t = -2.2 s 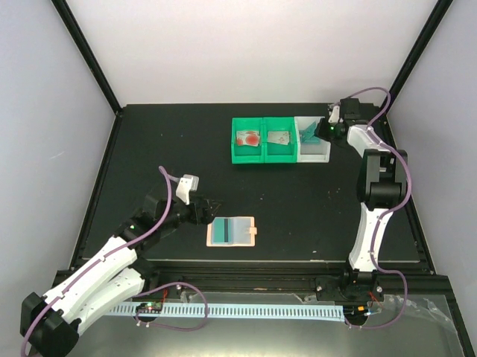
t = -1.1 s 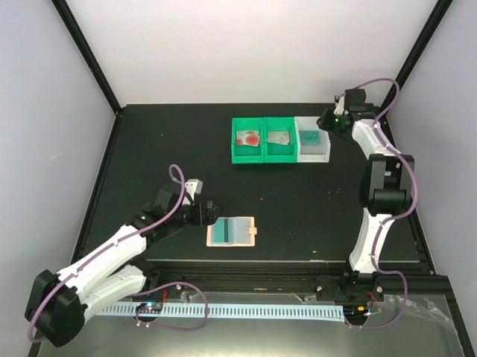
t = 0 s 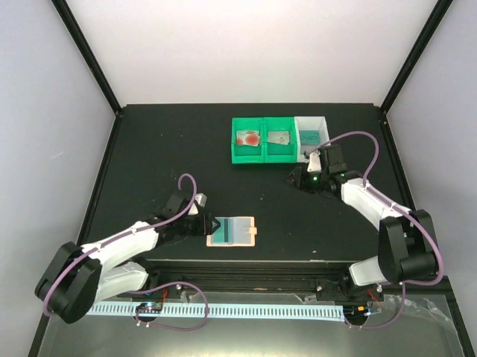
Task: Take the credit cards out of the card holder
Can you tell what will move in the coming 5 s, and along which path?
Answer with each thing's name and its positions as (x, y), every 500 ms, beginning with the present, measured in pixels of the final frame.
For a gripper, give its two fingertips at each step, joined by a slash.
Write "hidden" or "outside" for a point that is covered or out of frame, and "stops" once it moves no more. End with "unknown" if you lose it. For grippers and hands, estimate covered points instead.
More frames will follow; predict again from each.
pink card holder: (231, 231) (238, 232) (244, 233) stops
teal VIP card: (221, 231) (230, 231) (235, 233) (236, 233) (235, 233) (235, 233) (234, 233) (235, 233) stops
left gripper: (221, 222)/(220, 225) (224, 226)/(223, 229) (229, 226)/(229, 229) (230, 226)/(230, 229) (230, 230)/(230, 233) (230, 229)/(230, 232) (230, 229)/(230, 231) (229, 229)/(228, 232) (227, 230)/(226, 233) stops
right gripper: (288, 176)/(289, 182) (268, 201)/(269, 207) (243, 219)/(245, 225) (239, 227)/(241, 232) (240, 229)/(242, 234) (240, 230)/(242, 234) (241, 231)/(243, 235) (241, 232)/(243, 235) (241, 232)/(243, 235) (242, 231)/(243, 234) (246, 231)/(247, 234)

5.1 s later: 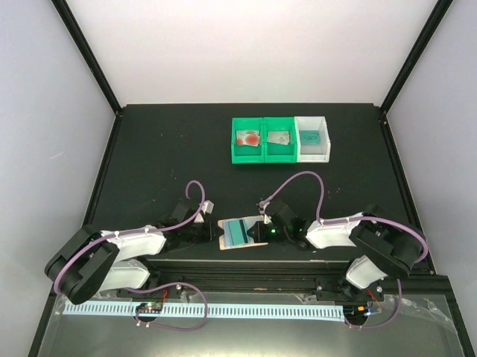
teal VIP card: (238, 232) (238, 232) (238, 232) (239, 231) (242, 230) (247, 226) (253, 219) (255, 204) (257, 204) (254, 206) (254, 208)
left gripper: (224, 231)/(224, 234) (229, 227)/(228, 230) (232, 229)/(232, 232) (233, 229)/(233, 232) (233, 228)/(233, 231) (234, 219)/(233, 222) (236, 208)/(236, 212) (244, 210)/(247, 219) (249, 210)/(257, 227) (251, 210)/(257, 218) (250, 212)/(255, 216)
right gripper: (247, 231)/(247, 234) (247, 231)/(248, 234) (245, 229)/(246, 232) (244, 228)/(245, 231) (247, 226)/(248, 229) (252, 223)/(253, 226) (256, 216)/(257, 219) (260, 202)/(261, 205) stops

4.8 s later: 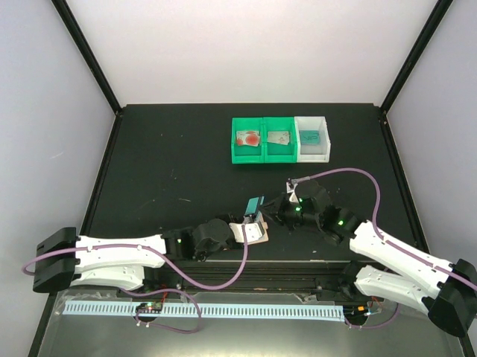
teal VIP card: (254, 207) (255, 210) (254, 209) (254, 209) (254, 209) (255, 209) (262, 196) (276, 170) (299, 144) (313, 135) (310, 135)
left gripper: (252, 213)/(257, 218) (248, 211)/(253, 213) (245, 208)/(248, 211) (245, 207)/(246, 210) (245, 207)/(245, 210) (246, 209)/(246, 212) (246, 214)/(246, 219) (245, 224)/(245, 227) (245, 226)/(245, 229) stops
right gripper: (259, 206)/(259, 209) (261, 204)/(262, 207) (264, 206)/(265, 209) (265, 214)/(265, 217) (266, 215)/(267, 218) (268, 215)/(268, 218) (273, 202)/(274, 205) (284, 176)/(285, 179) (304, 150)/(305, 152) (317, 143)/(317, 145) (313, 141)/(314, 144)

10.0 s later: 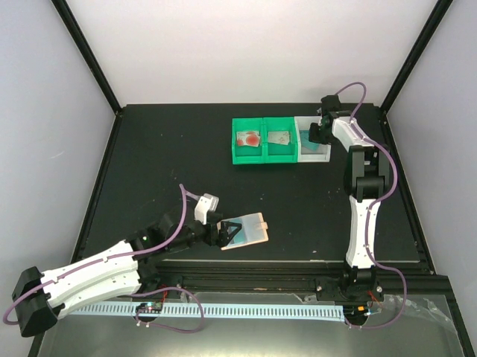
pink card holder: (243, 231) (243, 231) (243, 231) (243, 231) (243, 231) (243, 231) (242, 231) (241, 231) (235, 231) stops
left gripper: (241, 224)/(241, 228) (242, 221)/(242, 225) (243, 224)/(243, 227) (241, 224)/(241, 227) (239, 223)/(239, 227) (233, 224)/(233, 227) (225, 223)/(225, 226) (226, 224)/(226, 227) stops
right gripper: (309, 138)/(312, 142) (309, 136)/(312, 140) (312, 128)/(315, 132) (306, 149)/(309, 155) (275, 177)/(277, 183) (244, 216)/(247, 221) (236, 230)/(239, 235) (238, 228)/(241, 234) (233, 228)/(235, 232) stops

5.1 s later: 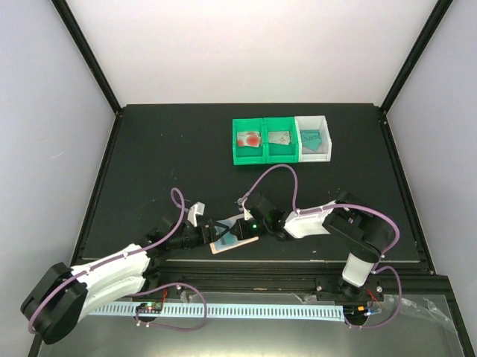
teal VIP card: (227, 234) (227, 234) (231, 236) (235, 236) (240, 235) (244, 234) (244, 235) (242, 236) stops
left gripper: (229, 226)/(229, 229) (230, 227)/(230, 230) (230, 227)/(230, 230) (234, 226)/(234, 229) (240, 227)/(240, 230) (244, 227)/(244, 230) (239, 228)/(239, 231) (237, 230)/(236, 233) stops
right gripper: (230, 230)/(232, 234) (229, 231)/(230, 234) (231, 234)/(233, 237) (235, 231)/(236, 234) (245, 225)/(246, 229) (255, 222)/(256, 228) (250, 227)/(252, 232) (248, 228)/(251, 233) (249, 231)/(251, 235) stops

